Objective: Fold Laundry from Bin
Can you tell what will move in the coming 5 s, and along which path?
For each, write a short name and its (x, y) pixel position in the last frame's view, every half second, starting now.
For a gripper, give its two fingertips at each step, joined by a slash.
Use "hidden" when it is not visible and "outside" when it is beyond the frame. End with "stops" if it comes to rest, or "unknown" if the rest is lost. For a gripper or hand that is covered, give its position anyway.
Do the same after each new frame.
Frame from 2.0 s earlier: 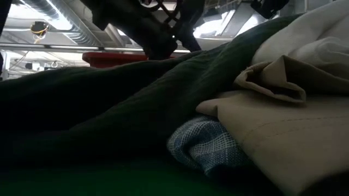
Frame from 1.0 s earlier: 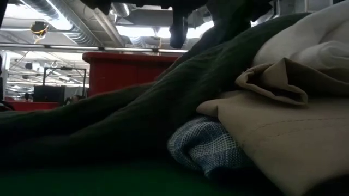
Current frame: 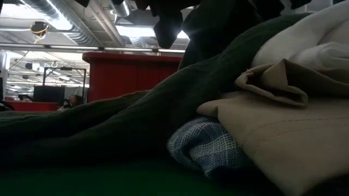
dark green garment: (158, 95) (158, 95) (158, 95) (159, 95) (164, 95) (164, 95) (164, 95) (164, 95) (157, 92) (152, 92) (150, 96)
robot's left gripper: outside outside outside outside outside (110, 13)/outside (96, 36)/outside (53, 109)/(15, 76) (38, 144)/(16, 137) outside outside
robot's right gripper: (239, 36)/(227, 41) (244, 44)/(234, 51) (236, 41)/(236, 42) (269, 3)/(269, 4) outside outside outside outside outside outside outside

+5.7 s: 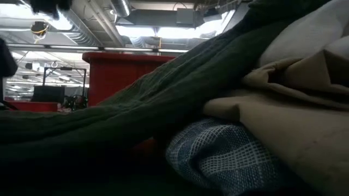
dark green garment: (147, 101) (147, 101) (147, 101) (149, 102) (150, 103) (150, 103) (150, 103) (150, 103) (147, 106) (131, 98) (215, 49)
white garment: (315, 41) (315, 38) (315, 36) (315, 34) (315, 33) (315, 33) (315, 33) (315, 33) (314, 34) stops
khaki garment: (299, 115) (299, 114) (299, 112) (298, 110) (297, 109) (297, 109) (297, 109) (297, 109) (298, 110) (298, 110) (294, 109)
robot's right gripper: outside outside/(298, 8) (303, 72)/(293, 75) (330, 85)/(318, 88) (331, 85)/(319, 88) (330, 85)/(319, 88) (330, 85)/(319, 88) (330, 85)/(318, 87) (309, 58)/(299, 63) (290, 33)/(282, 39) outside/(302, 1)

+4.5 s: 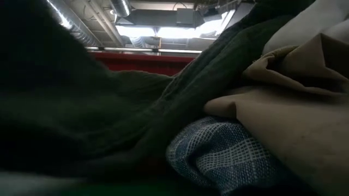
dark green garment: (131, 98) (215, 49) (227, 43) (239, 37) (248, 33) stops
white garment: (314, 34) (312, 36) (309, 38) (305, 39) (303, 39) stops
robot's left gripper: outside outside outside outside (335, 13)/(335, 12) (321, 20)/(328, 5) outside outside outside outside (186, 6)/outside
robot's right gripper: (290, 33)/(282, 39) outside/(302, 1) outside outside outside outside outside outside outside outside outside

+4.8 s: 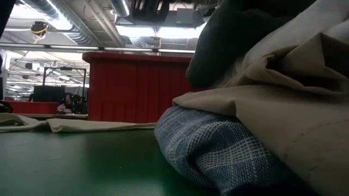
khaki garment: (292, 108) (292, 108) (292, 108) (292, 108) (289, 109) (285, 112) stops
blue plaid garment: (240, 152) (240, 152) (240, 152) (240, 152) (237, 152) (230, 152) stops
robot's left gripper: outside (185, 7)/outside (185, 14)/outside (185, 15)/outside (186, 16)/outside (170, 35)/(184, 19) (181, 36)/(195, 20) (186, 39)/(201, 25) (194, 35)/(209, 19) (197, 44)/(212, 31) (205, 67)/(222, 55)

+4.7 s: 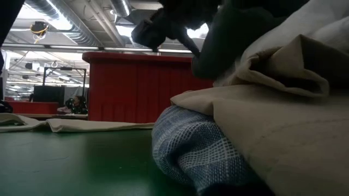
dark green garment: (249, 31) (255, 26) (261, 21) (267, 16) (277, 10) (269, 12) (258, 15) (250, 18) (250, 20) (253, 22) (256, 28)
white garment: (298, 39) (296, 41) (294, 42) stops
khaki garment: (282, 113) (286, 111) (289, 108) (292, 106) stops
blue plaid garment: (226, 151) (230, 153) (234, 154) (237, 156) stops
robot's left gripper: (200, 54)/(217, 42) (216, 69)/(229, 59) (232, 32)/(233, 32) outside outside outside outside outside outside outside (201, 56)/(209, 44)

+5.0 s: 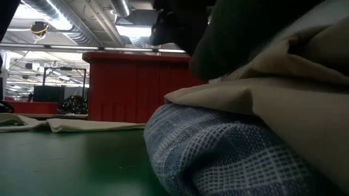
dark green garment: (256, 28) (245, 24) (241, 23) (241, 22) (242, 22) (244, 22) (242, 22) (242, 22) (242, 22) (242, 23) (229, 41)
white garment: (293, 45) (284, 47) (281, 47) (281, 47) (281, 46) (281, 46) (281, 46) (281, 46) (281, 46) (281, 47) (294, 45)
khaki garment: (292, 103) (282, 94) (278, 89) (278, 88) (278, 87) (278, 87) (278, 88) (278, 88) (278, 88) (278, 88) (278, 97)
robot's left gripper: (201, 56)/(209, 44) (170, 63)/(173, 58) (202, 6)/outside outside (232, 1)/outside outside outside outside outside (251, 5)/outside (200, 93)/(204, 86)
robot's right gripper: outside outside/(340, 91) (290, 38)/(285, 46) (270, 62)/(265, 68) (309, 80)/(301, 84) (309, 72)/(302, 76) (262, 55)/(259, 57) (289, 78)/(282, 78) (301, 43)/(294, 49) (322, 54)/(311, 61) (315, 90)/(308, 95)

